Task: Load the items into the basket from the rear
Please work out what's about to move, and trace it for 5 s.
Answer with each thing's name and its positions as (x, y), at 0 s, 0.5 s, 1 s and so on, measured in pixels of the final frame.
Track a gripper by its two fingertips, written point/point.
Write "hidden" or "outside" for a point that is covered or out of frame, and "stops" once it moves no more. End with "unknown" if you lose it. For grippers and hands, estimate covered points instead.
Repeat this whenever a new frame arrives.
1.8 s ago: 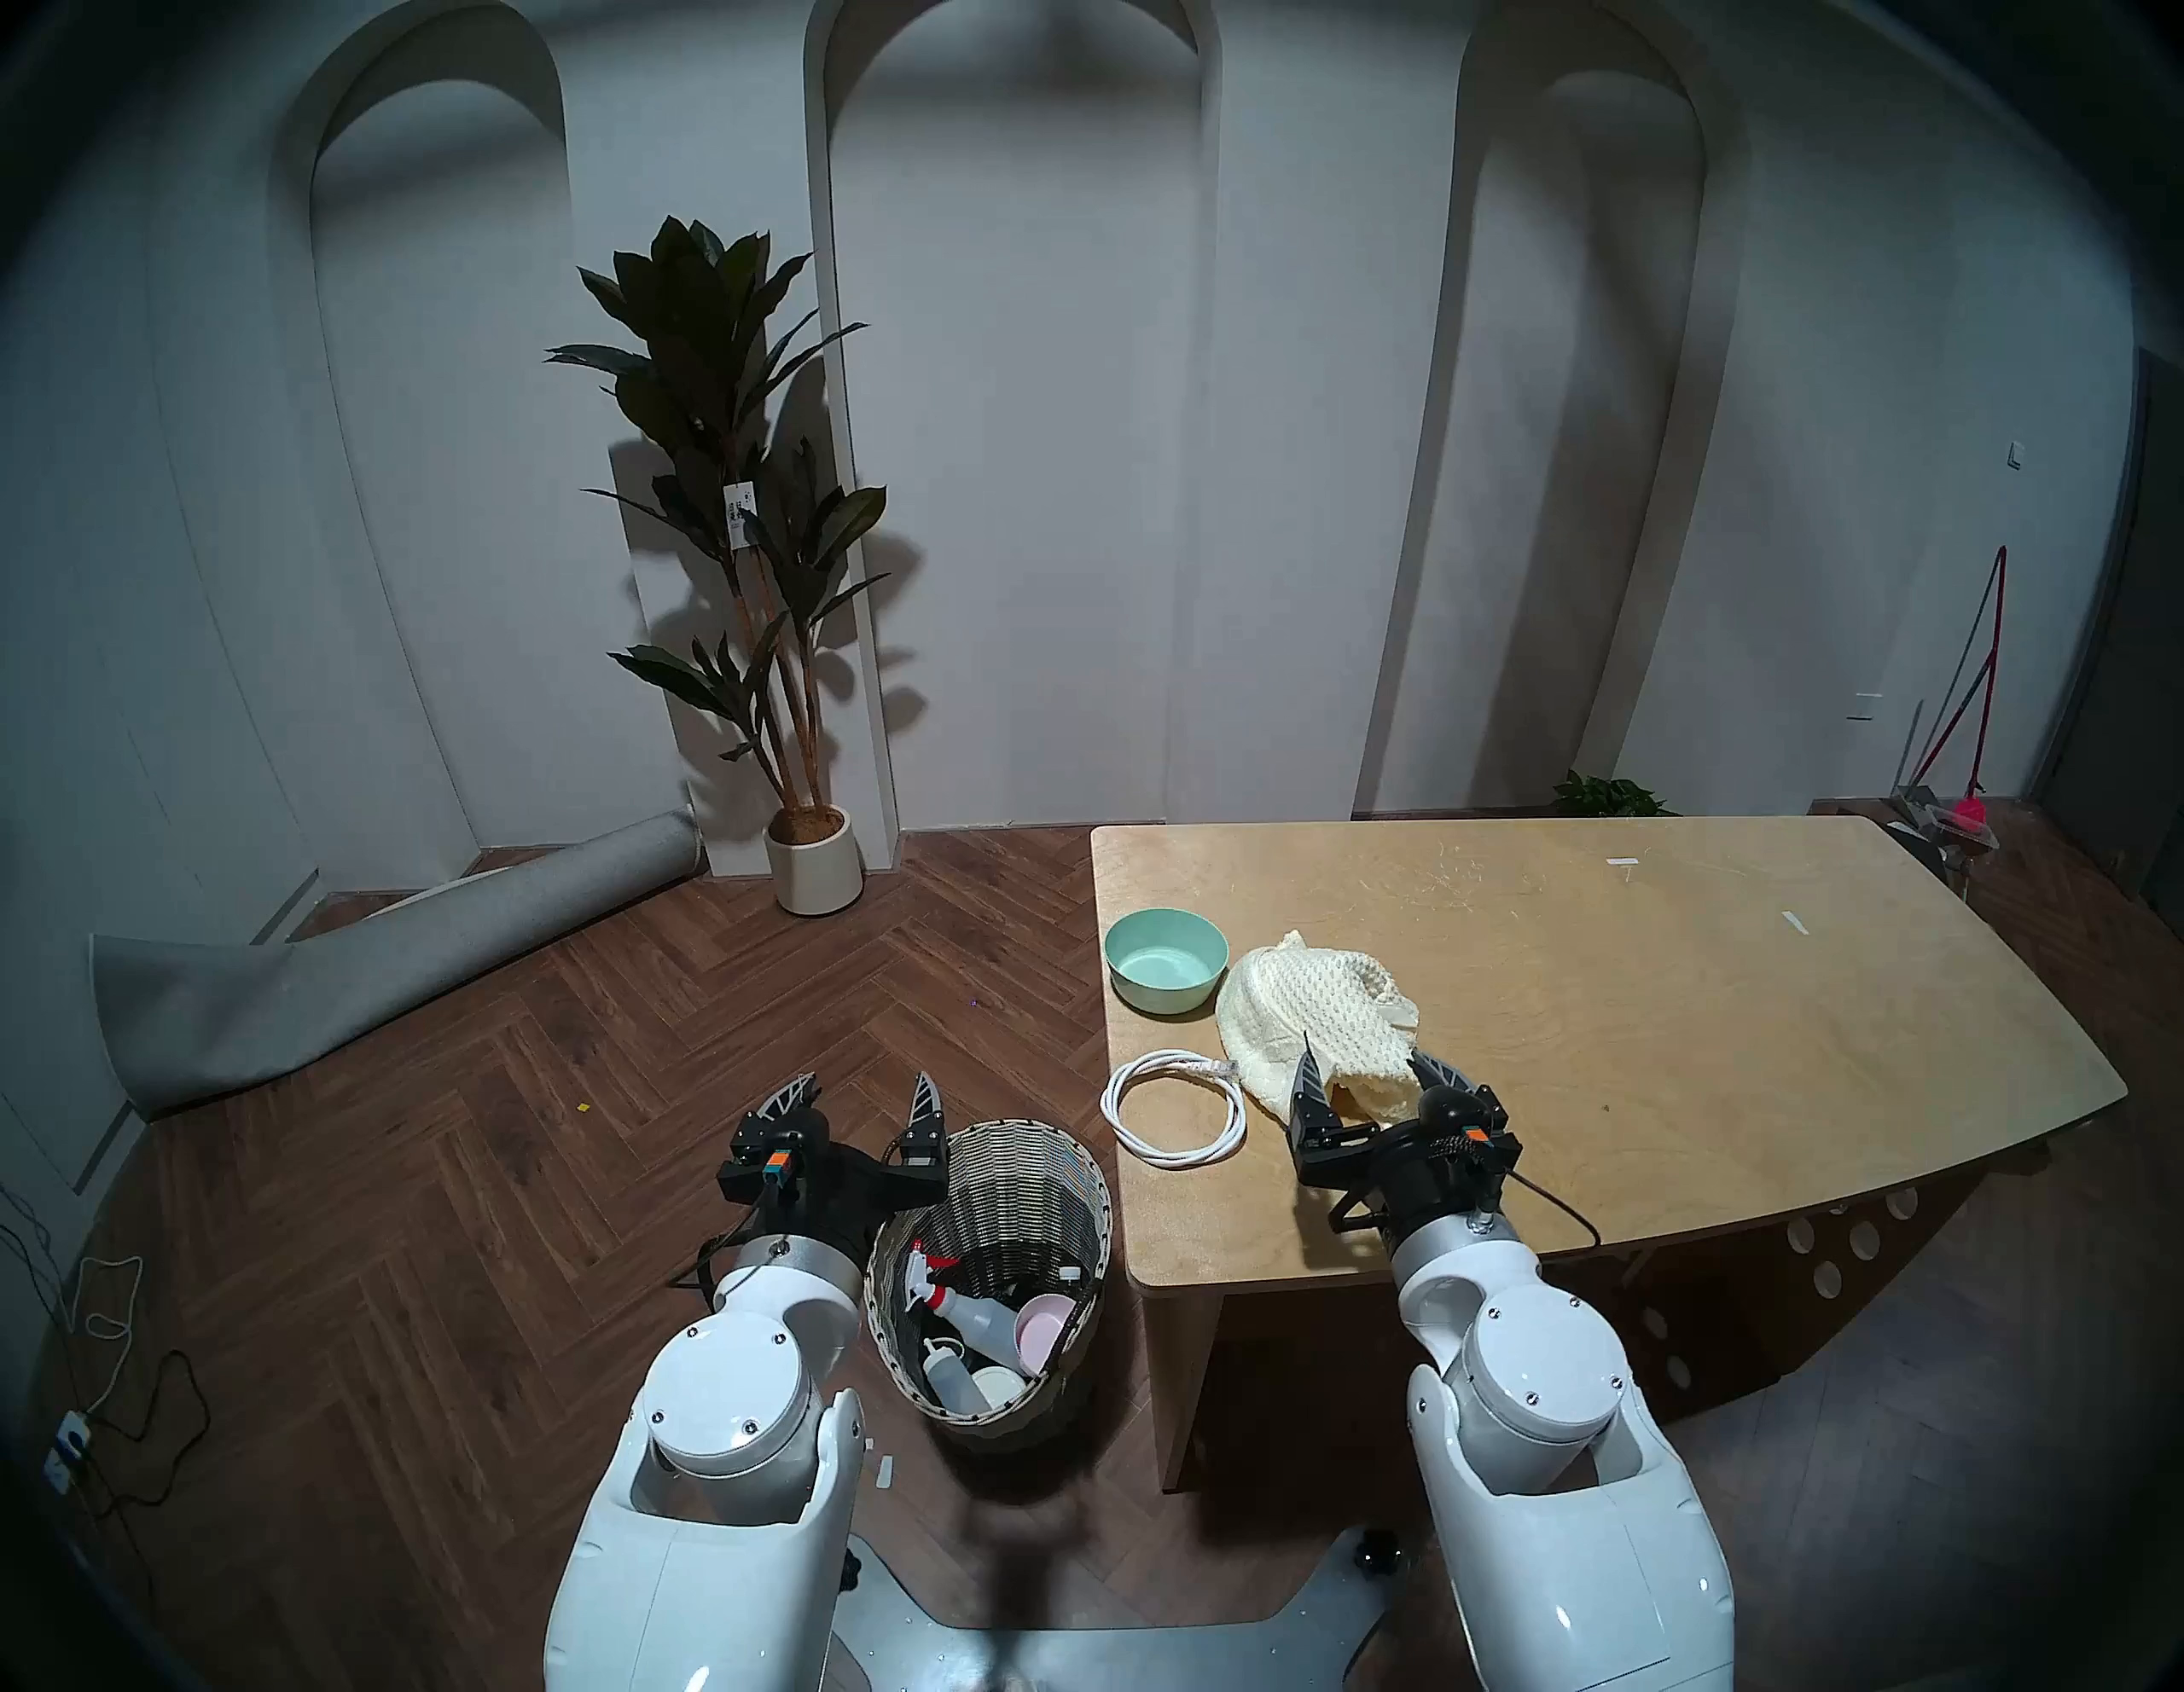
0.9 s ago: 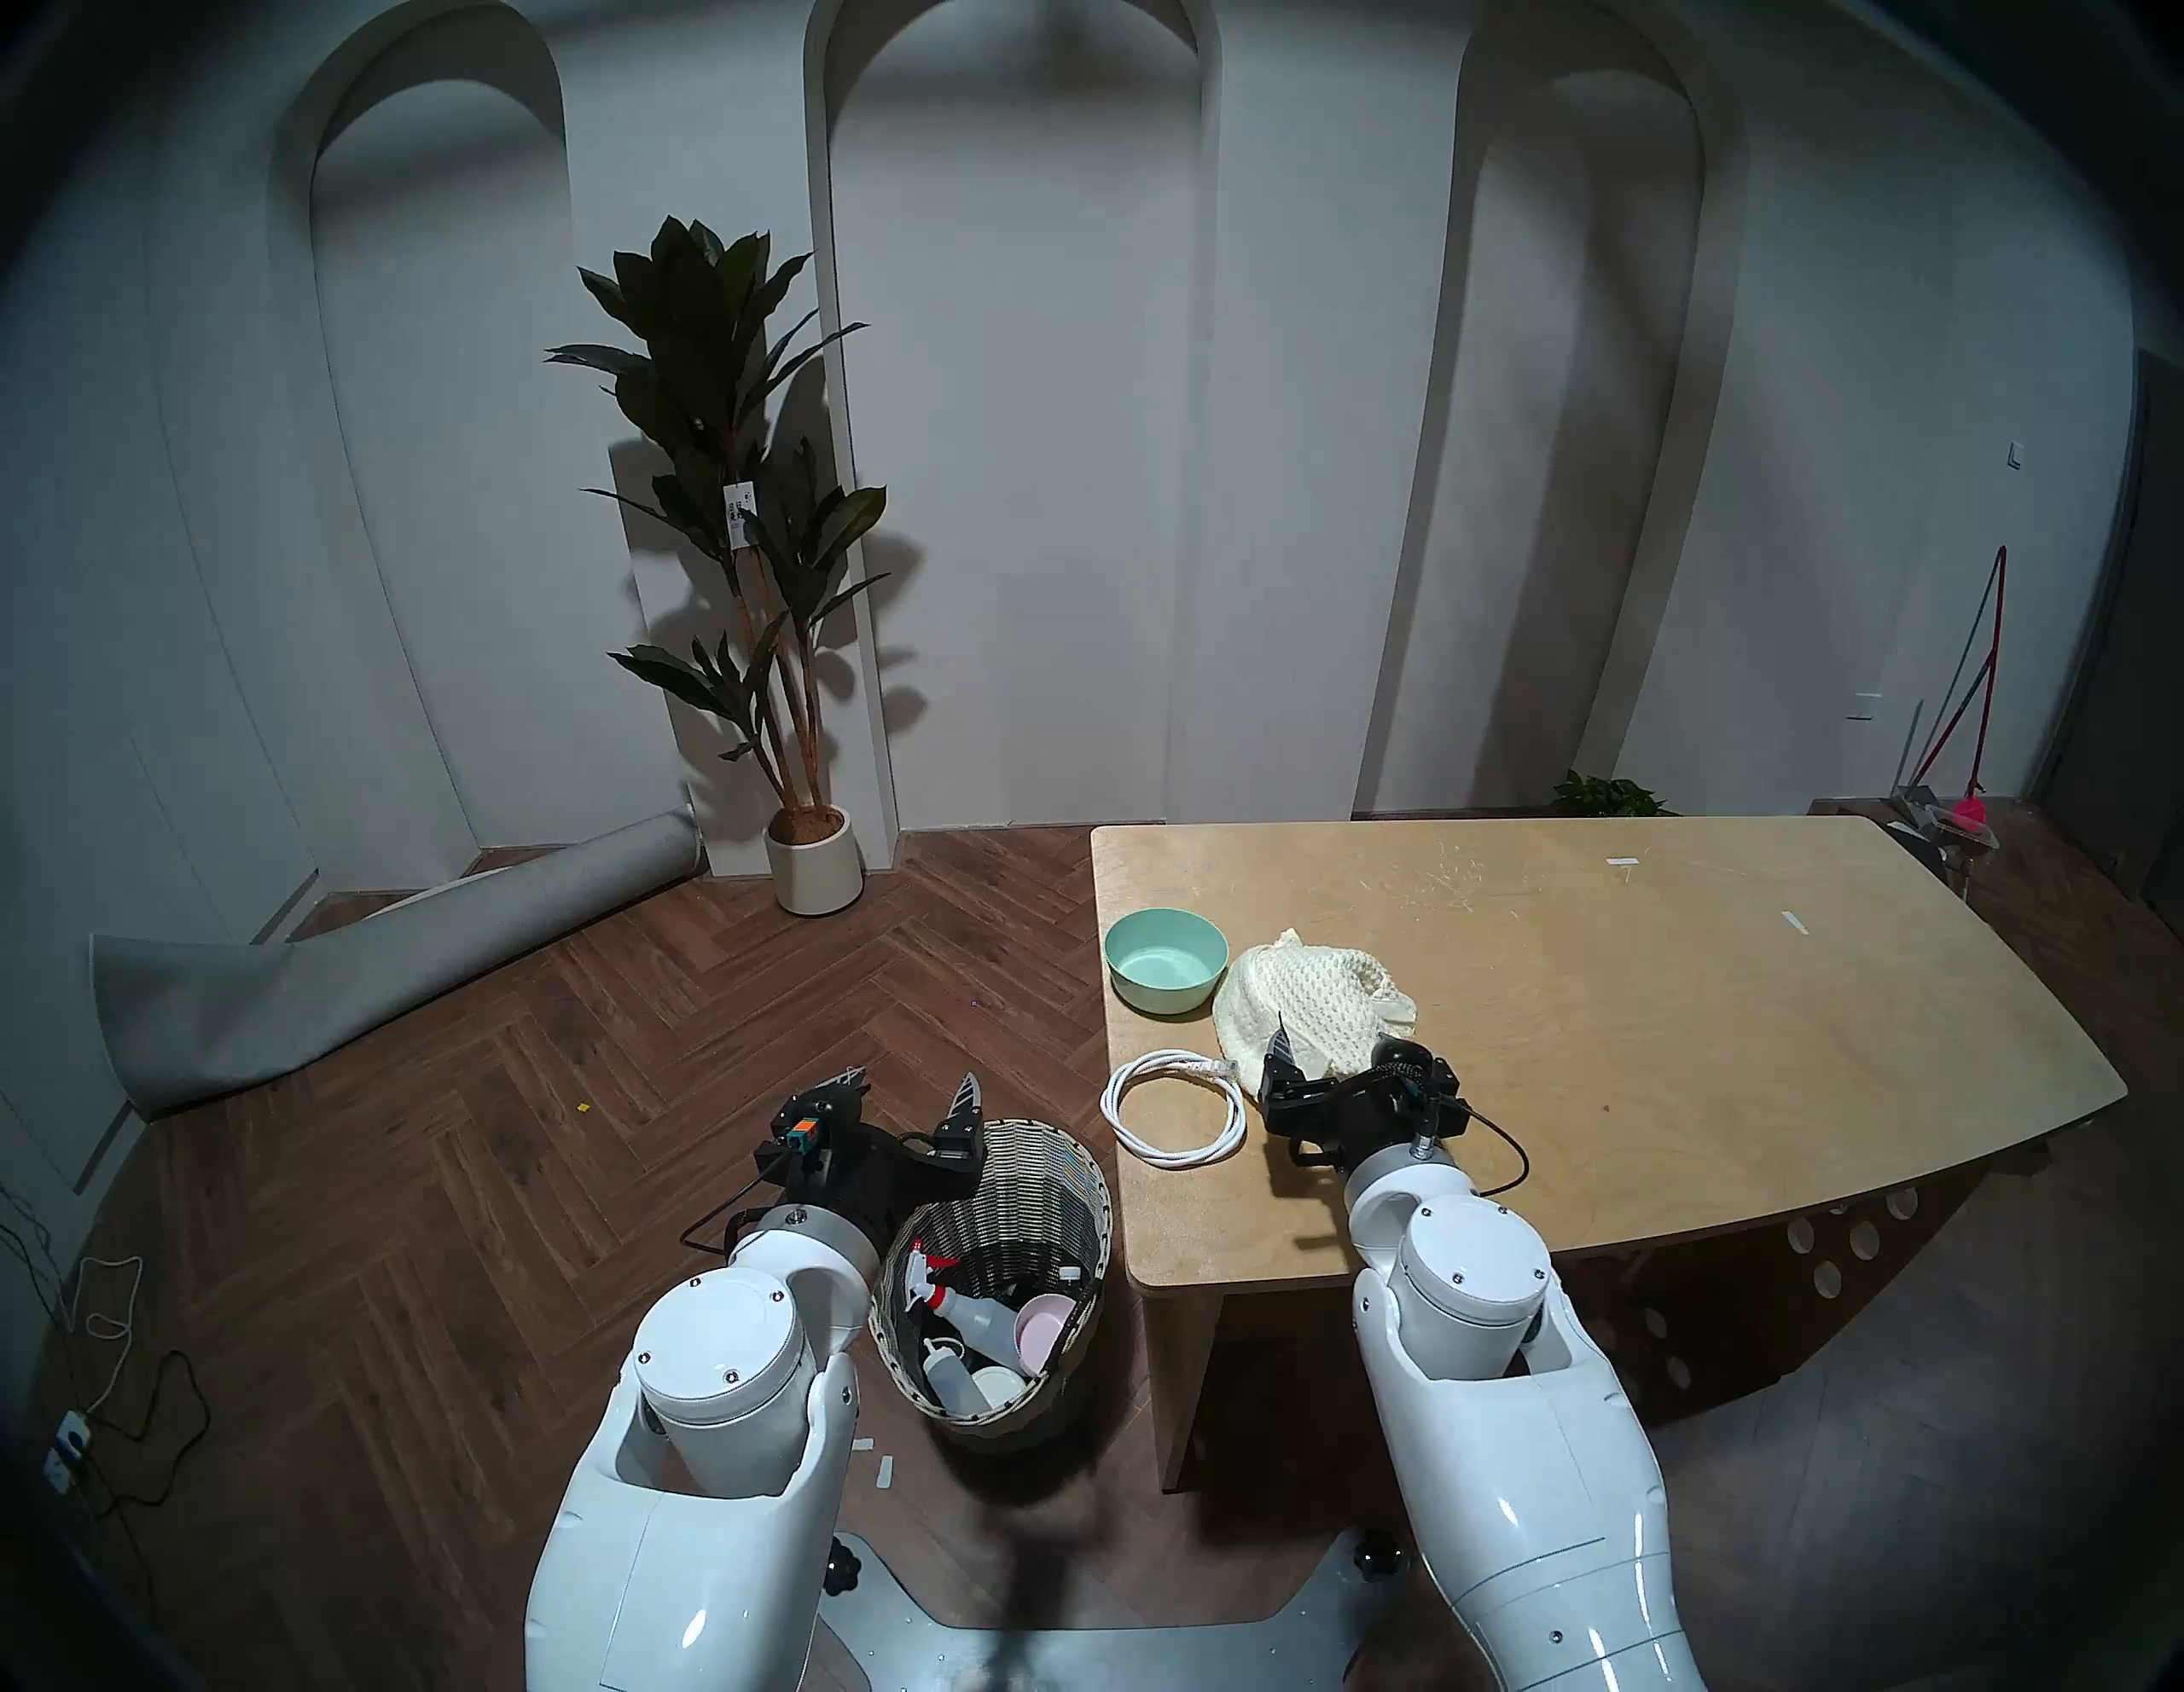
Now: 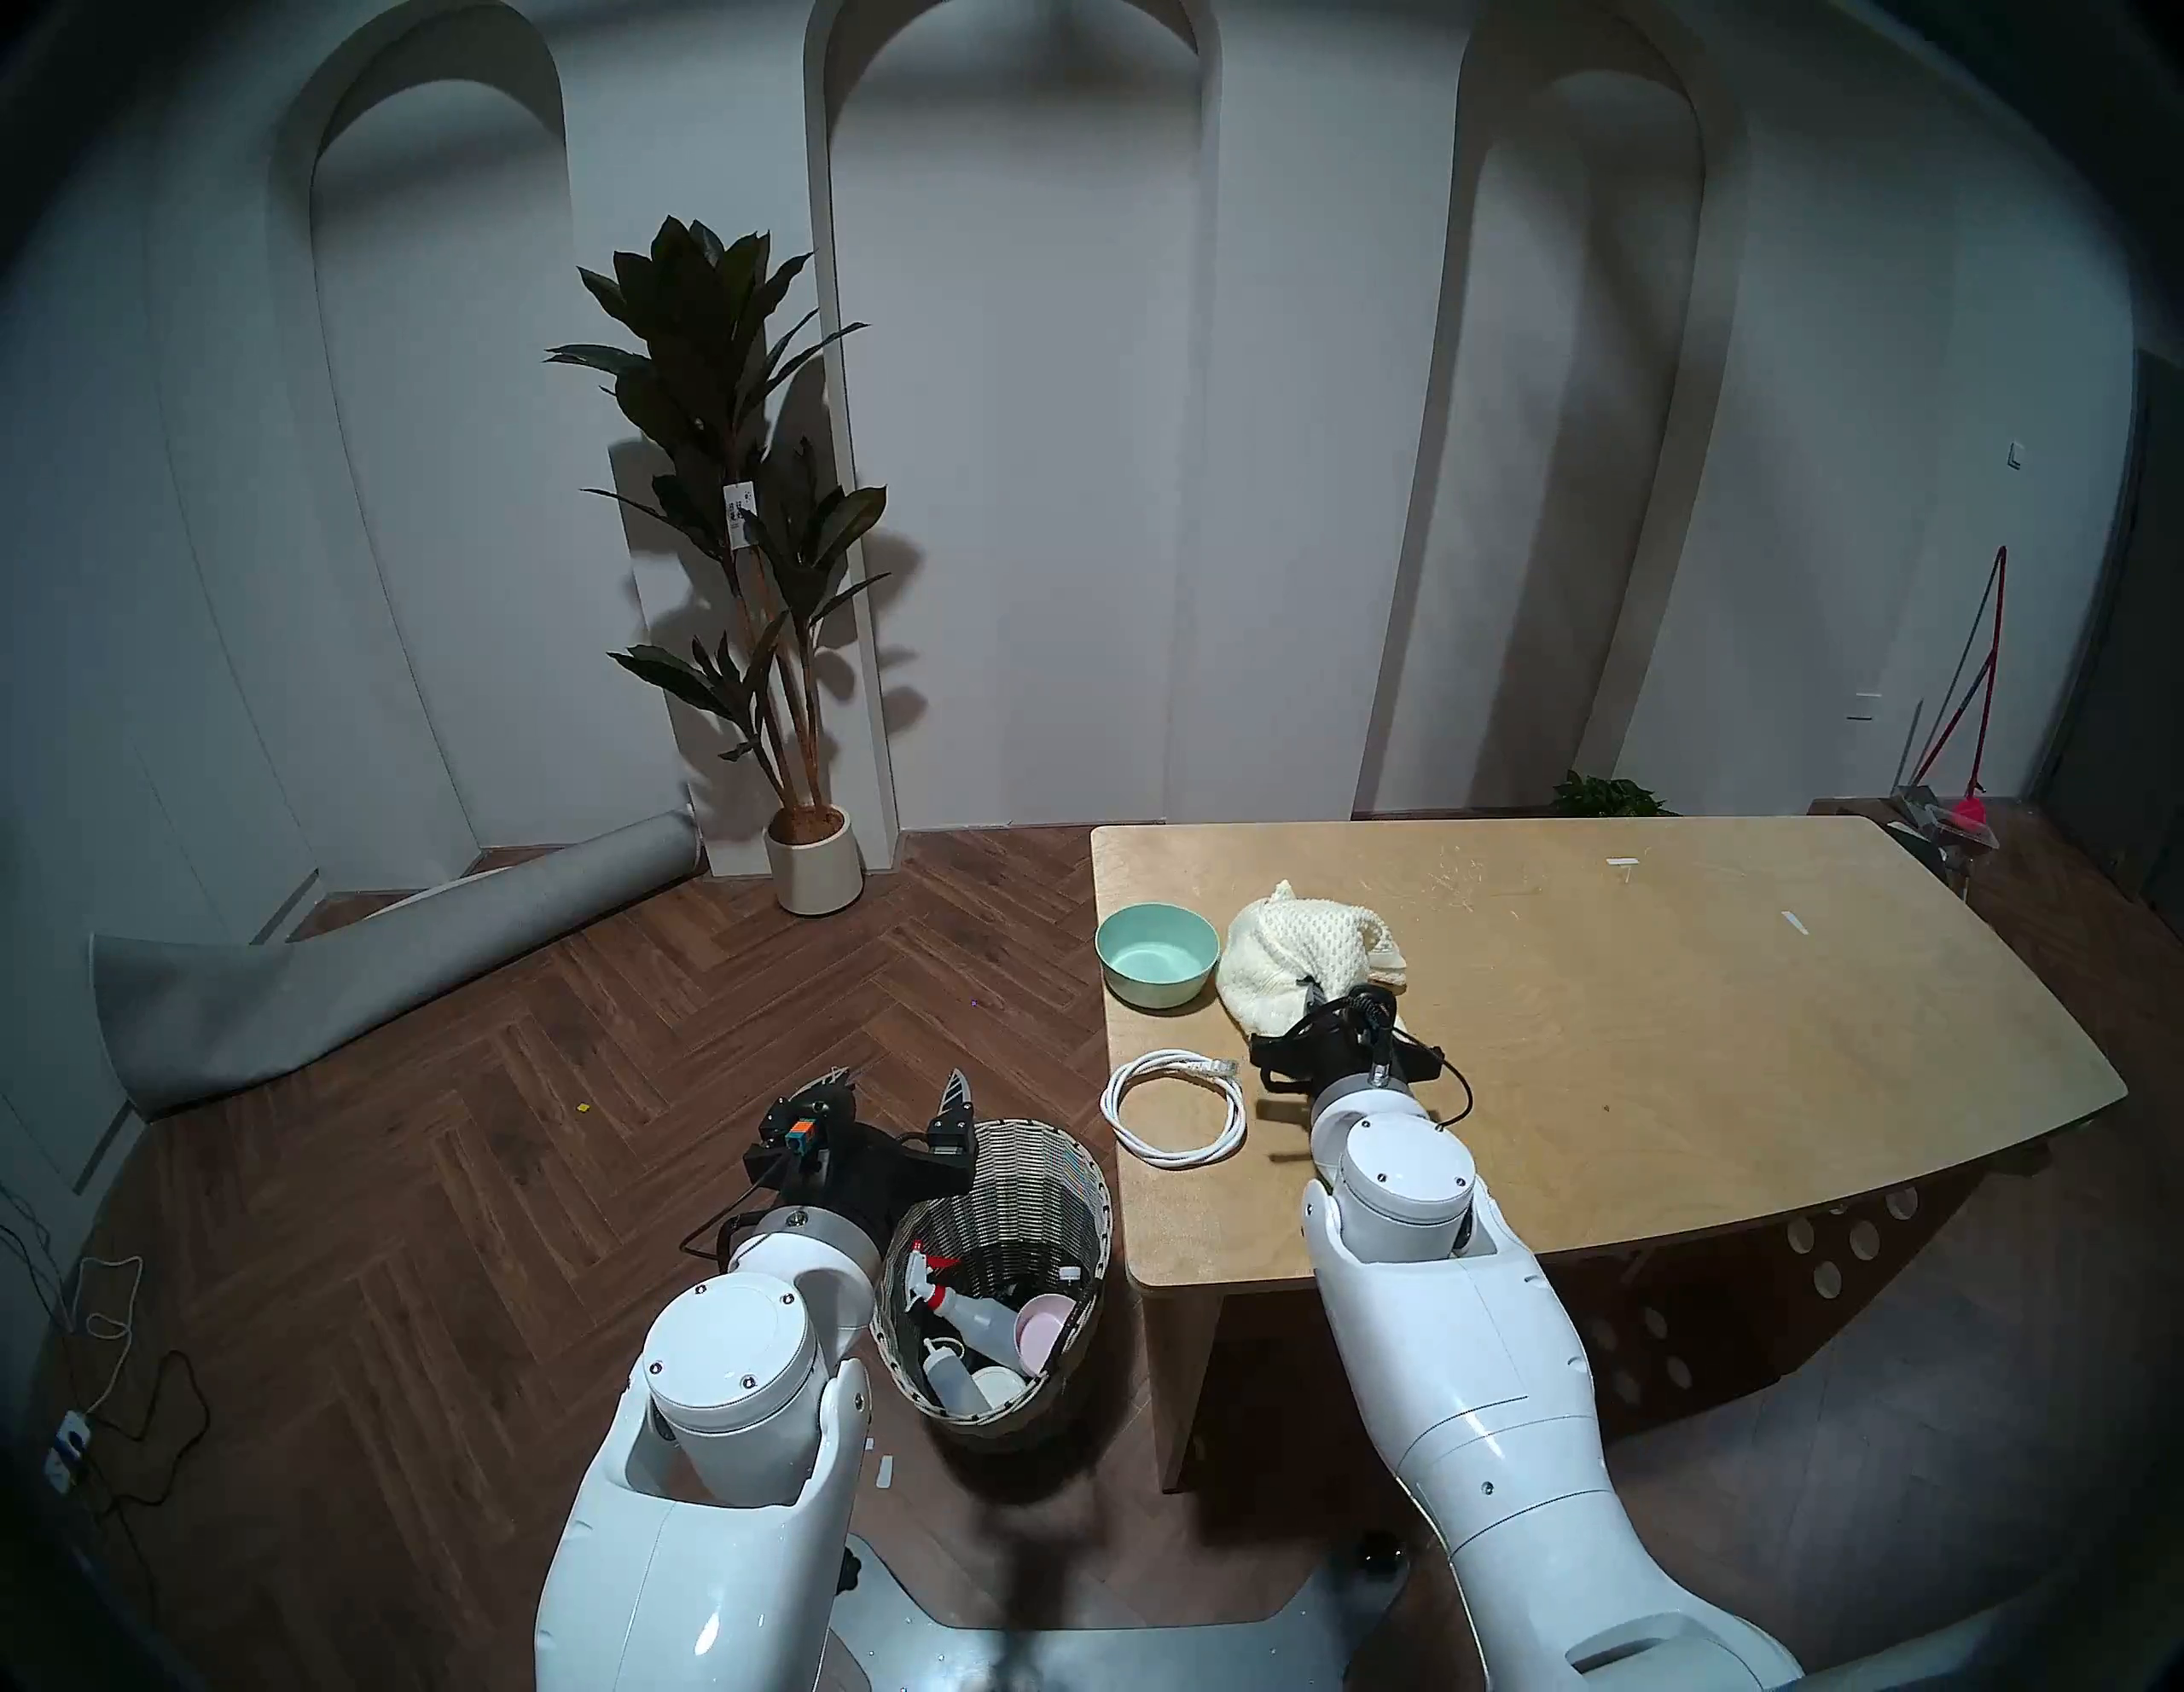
cream knitted cloth: (1304, 959) (1272, 792) (1158, 723) (983, 845) (911, 982) (908, 986) (915, 982) (938, 1214) hidden (993, 1259) (993, 1259)
robot's left gripper: (845, 1075)/(947, 1077) (853, 1074)/(955, 1077) (723, 1075)/(828, 1069) (564, 1127)/(675, 1102) (512, 1130)/(624, 1095) (507, 1128)/(619, 1091) (572, 1121)/(682, 1088) (551, 1127)/(661, 1093) (543, 1101)/(654, 1068) (616, 1039)/(725, 1014) (768, 1016)/(874, 1007)
robot's right gripper: (1321, 988)/(1300, 987) (1382, 801)/(1371, 798) (1187, 712)/(1174, 710) (1011, 877)/(1000, 879) (928, 998)/(918, 1000) (913, 1001)/(903, 1003) (912, 995)/(903, 997) (967, 986)/(876, 1002) (966, 867)/(869, 862) (1179, 648)/(1087, 610) (1443, 672)/(1362, 623)

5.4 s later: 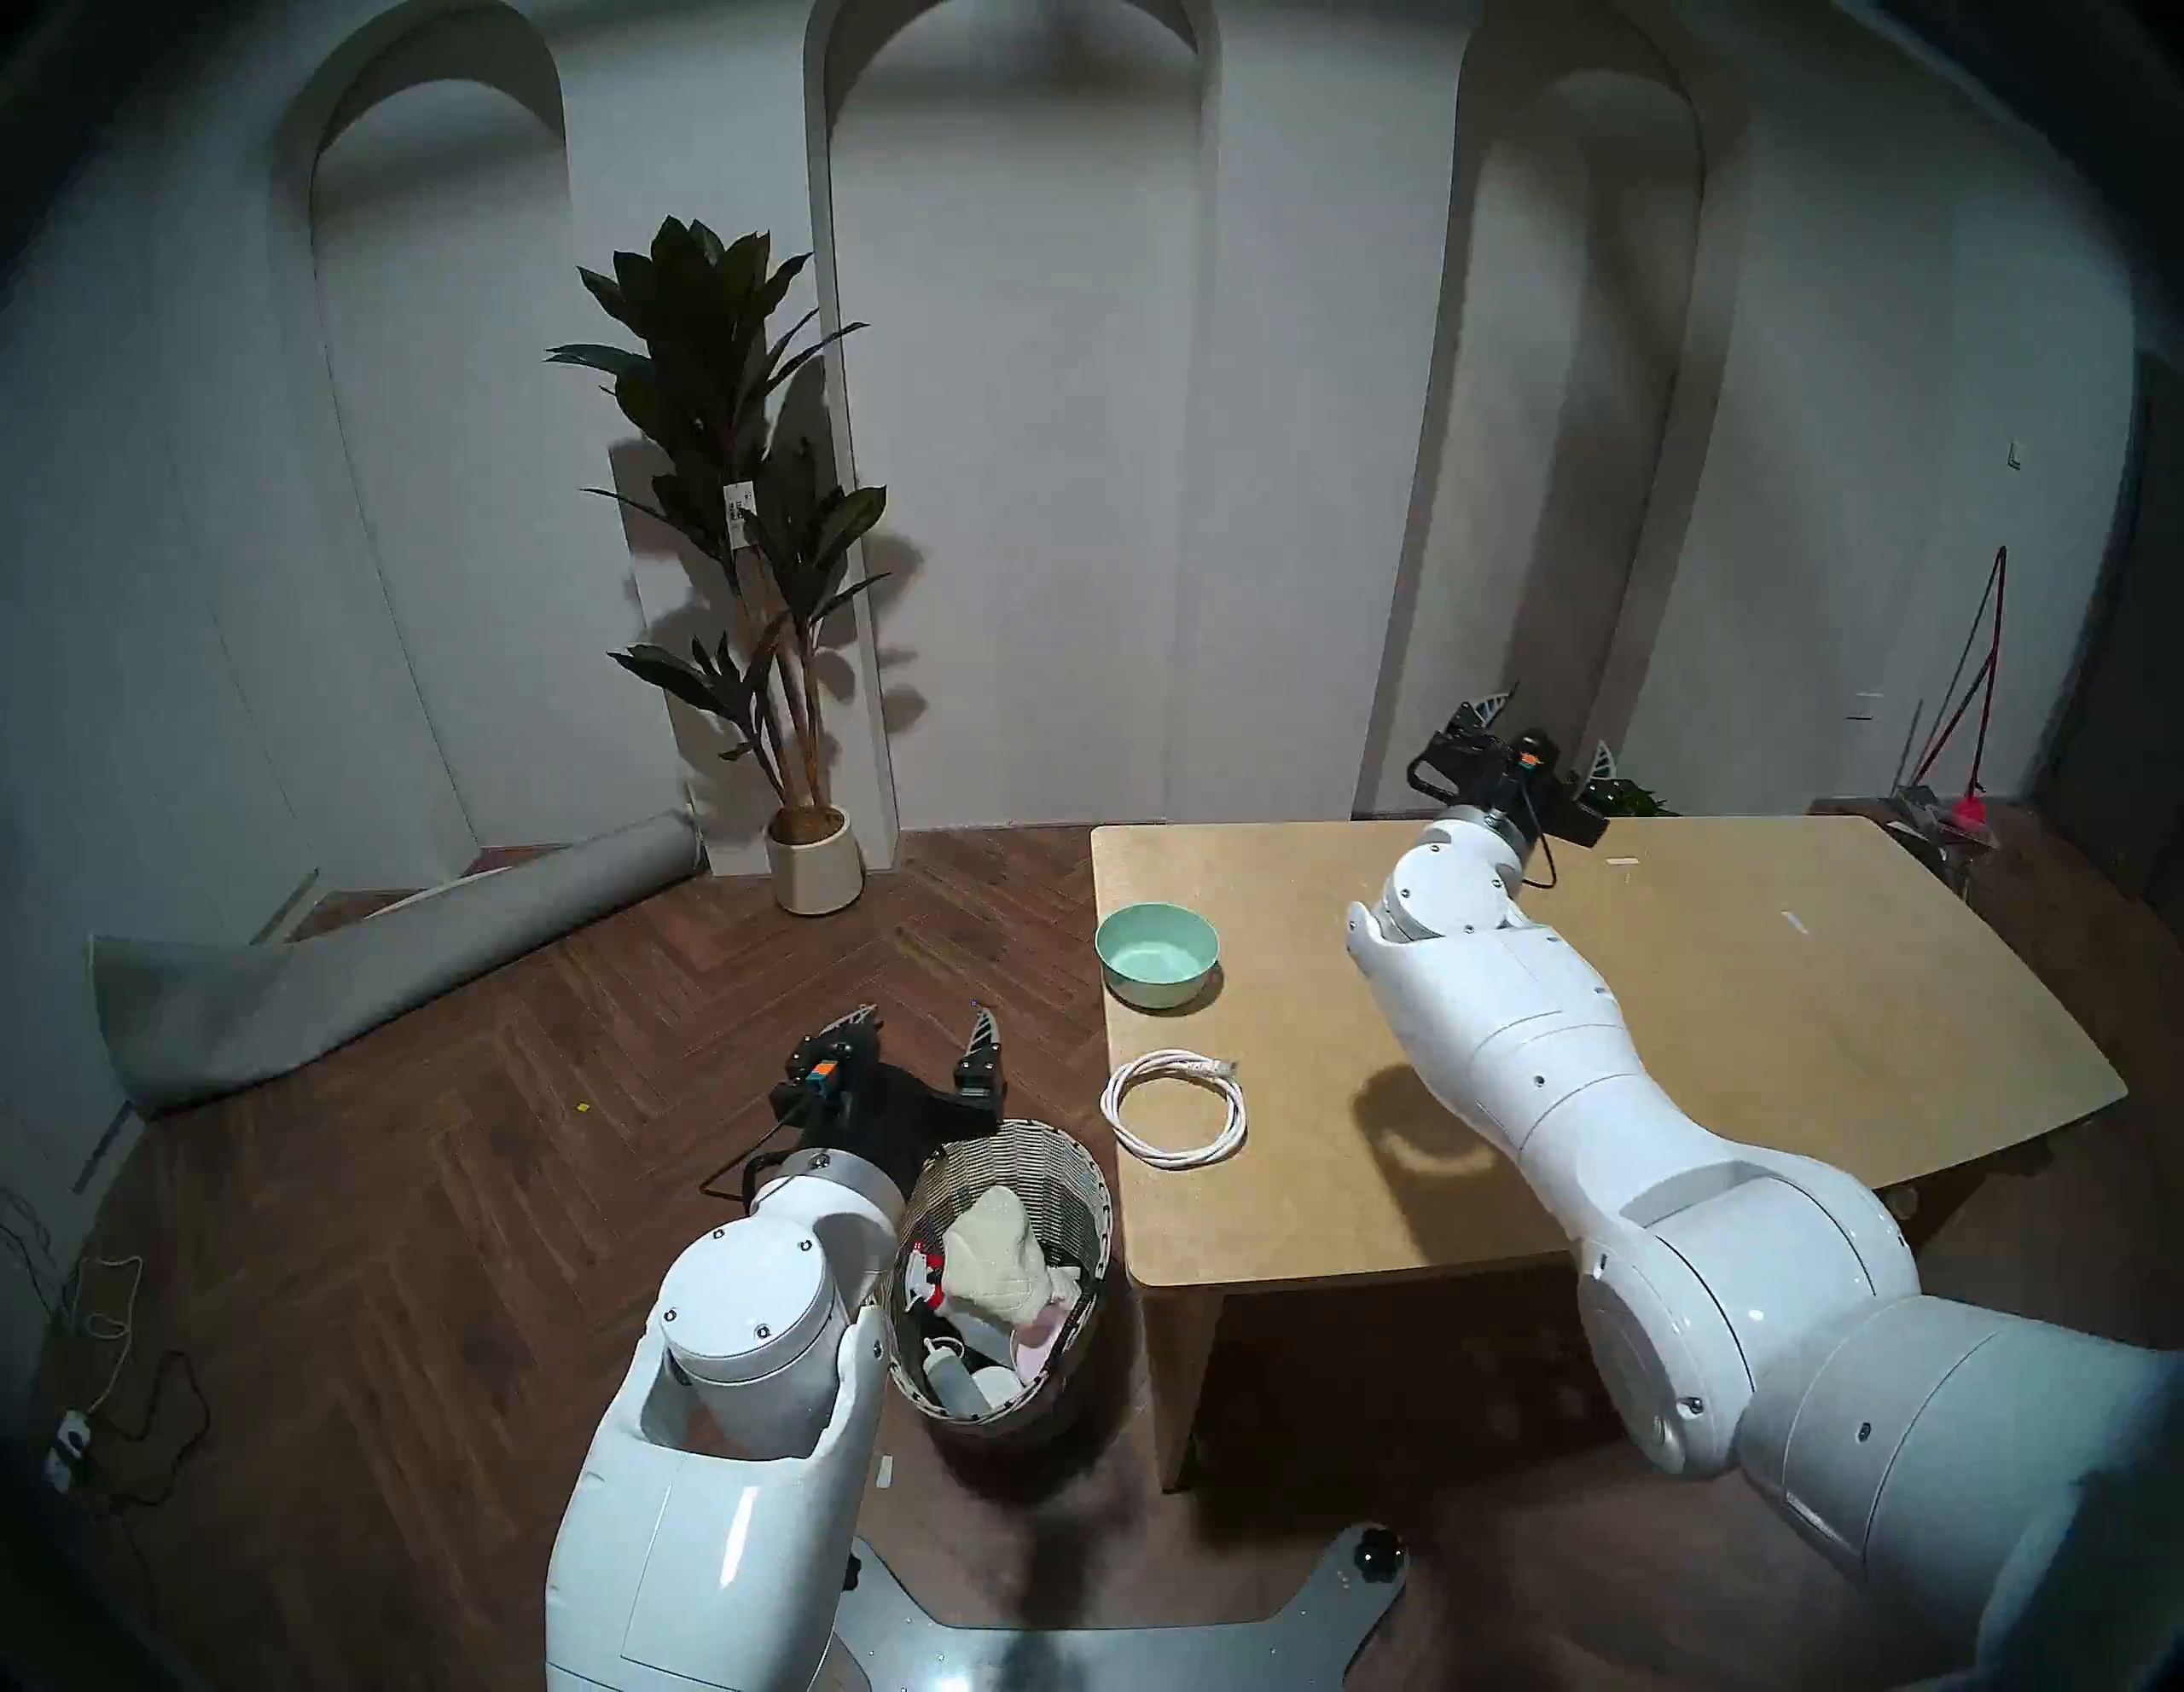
coiled white cable: (1174, 1109) (1174, 1109) (1174, 1109) (1174, 1109) (1174, 1109) (1177, 1117) (1150, 1120) (1116, 1122) (1057, 1106) (965, 1107) (912, 1130)
robot's left gripper: (873, 1012)/(976, 1016) (997, 1044)/(1095, 1061) (1045, 1072)/(1136, 1095) (1073, 1080)/(1160, 1107) (1075, 1109)/(1157, 1138) (1097, 1109)/(1150, 1128) (1106, 1107)/(1131, 1117) (1072, 1099)/(1089, 1107) (1011, 1087)/(1014, 1088) (918, 1088)/(920, 1089) (892, 1093)/(901, 1096)
robot's right gripper: (1579, 735)/(1495, 692) (1685, 788)/(1595, 760) (1712, 781)/(1617, 768) (1682, 763)/(1587, 765) (1661, 760)/(1567, 770) (1652, 786)/(1560, 800) (1646, 822)/(1557, 837) (1644, 838)/(1556, 854) (1628, 832)/(1539, 850) (1602, 819)/(1512, 838) (1595, 807)/(1503, 826)

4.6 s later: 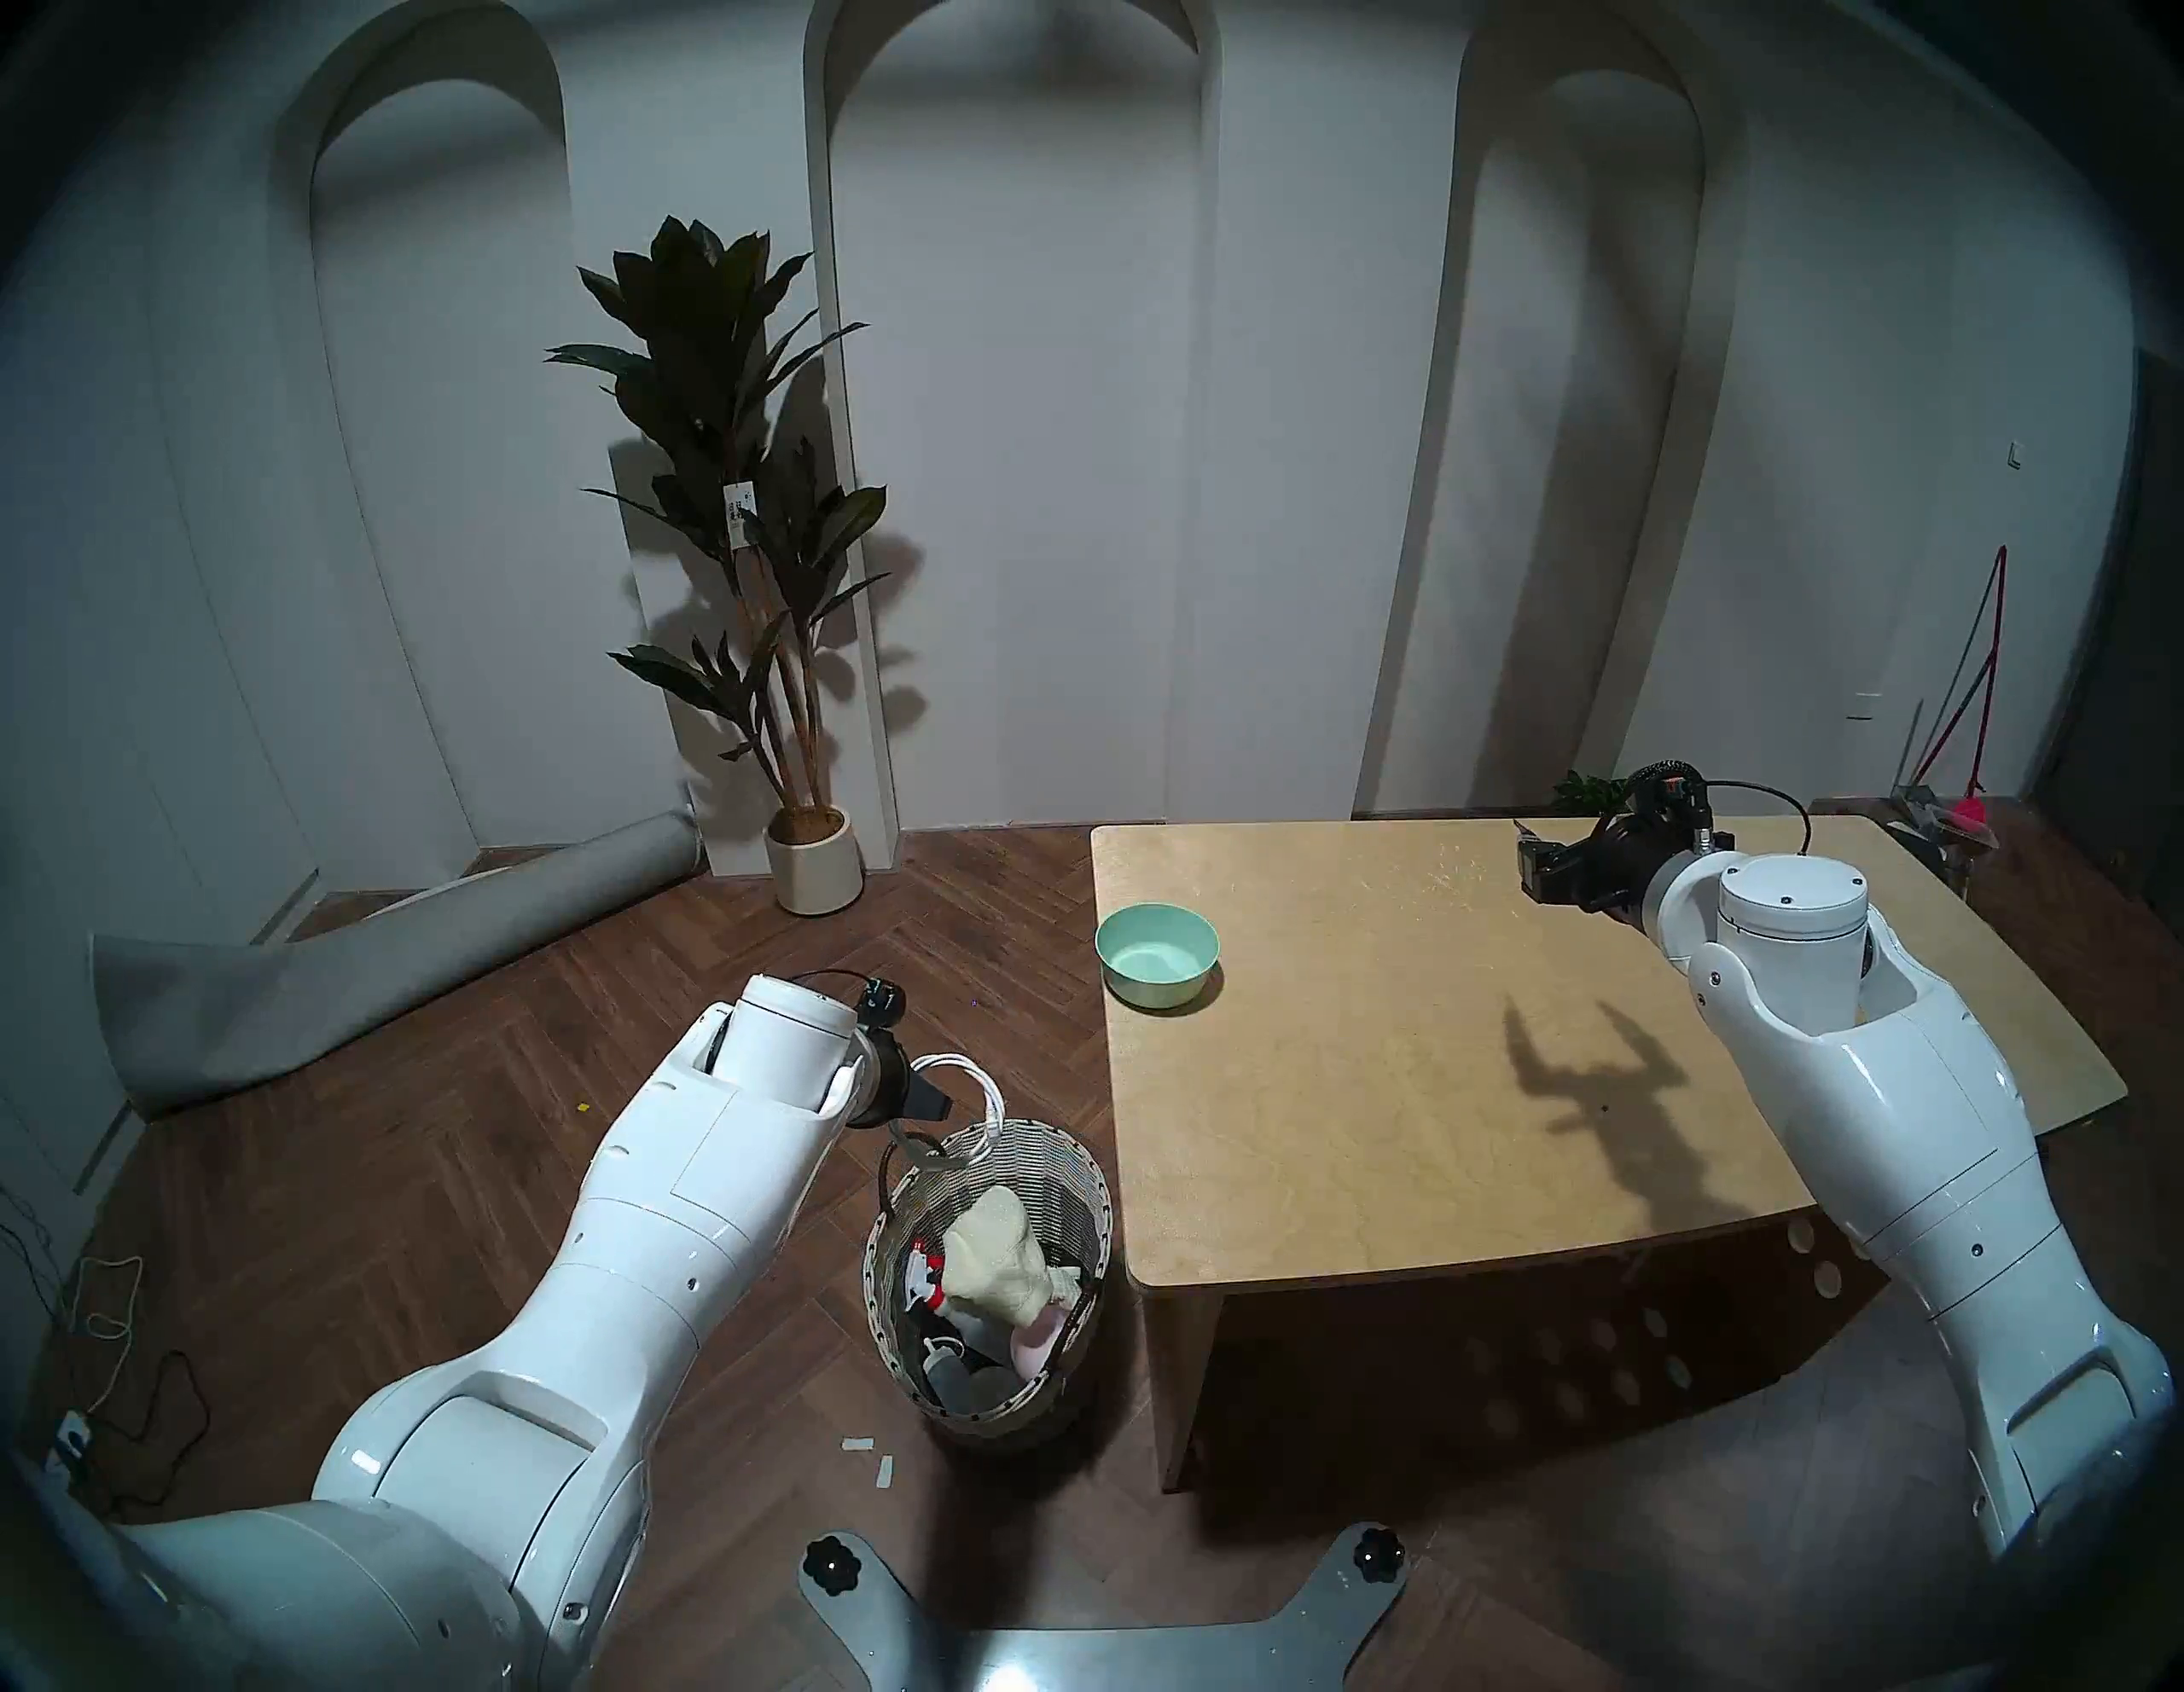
coiled white cable: (945, 1109) (903, 1135) (887, 1192) (955, 1334) stops
robot's left gripper: (902, 1089)/(904, 1090) (889, 1091)/(907, 1100) (849, 1085)/(917, 1120) (854, 1045)/(924, 1075) (765, 947)/(843, 962) (690, 948)/(772, 956) (646, 967)/(732, 970) (623, 980)/(710, 978) (604, 984)/(694, 979) (591, 988)/(683, 981) (590, 994)/(685, 987)
robot's right gripper: (1599, 815)/(1509, 834) (1593, 806)/(1501, 825) (1594, 813)/(1500, 830) (1584, 816)/(1489, 834) (1429, 899)/(1338, 913) (1328, 929)/(1239, 929) (1273, 938)/(1187, 926) (1233, 961)/(1149, 941) (1215, 996)/(1135, 970) (1201, 1012)/(1136, 987) (1164, 969)/(1162, 968)

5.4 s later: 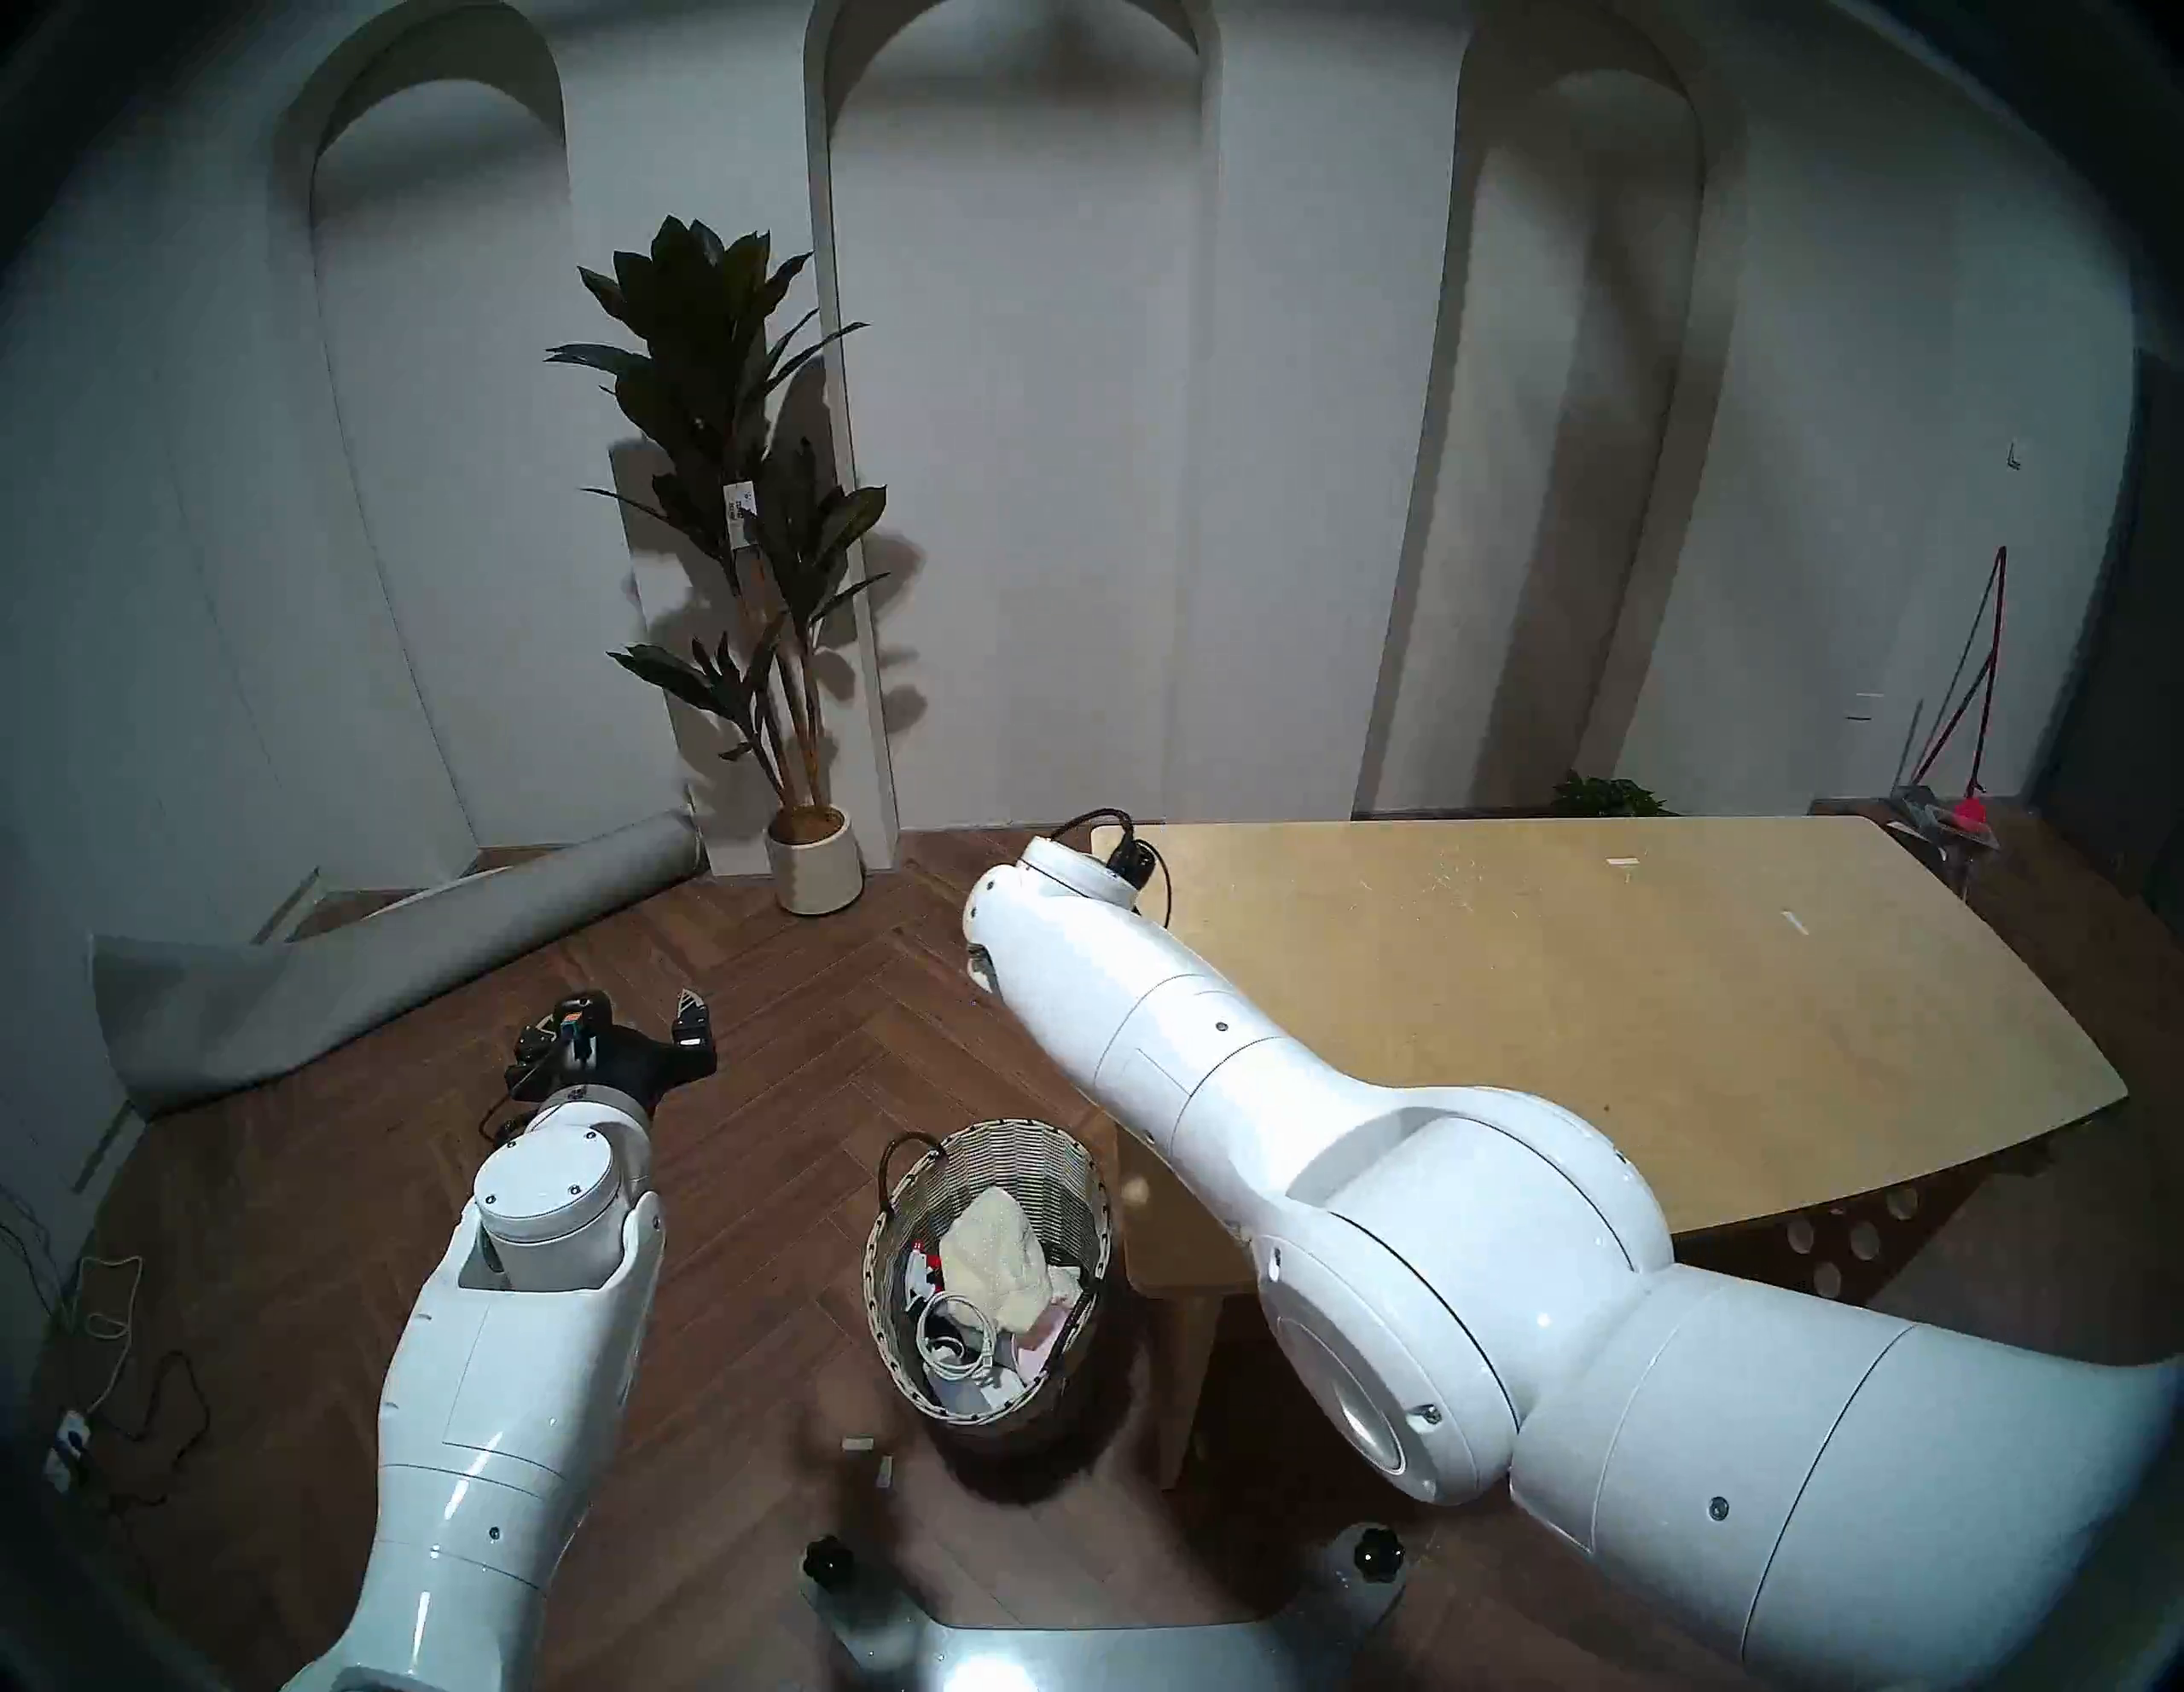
mint green bowl: hidden (972, 903) (942, 935) (957, 974) hidden hidden (1048, 1330) stops
robot's left gripper: (574, 1010)/(671, 998) (516, 1034)/(618, 1013) (496, 1045)/(600, 1023) (487, 1048)/(590, 1025) (478, 1065)/(581, 1038) (474, 1062)/(579, 1035) (511, 972)/(617, 950) (613, 905)/(715, 890) (692, 887)/(790, 876) (743, 885)/(836, 876) (763, 868)/(853, 860)
robot's right gripper: (1108, 944)/(1106, 942) (1008, 943)/(1005, 941) (987, 970)/(985, 968) (1006, 1003)/(1003, 1002) (1038, 1027)/(971, 1013) (1010, 927)/(925, 906) (1110, 815)/(1023, 801) (1258, 844)/(1176, 823) (1320, 838)/(1238, 812) (1355, 806)/(1273, 778) (1354, 775)/(1268, 759)

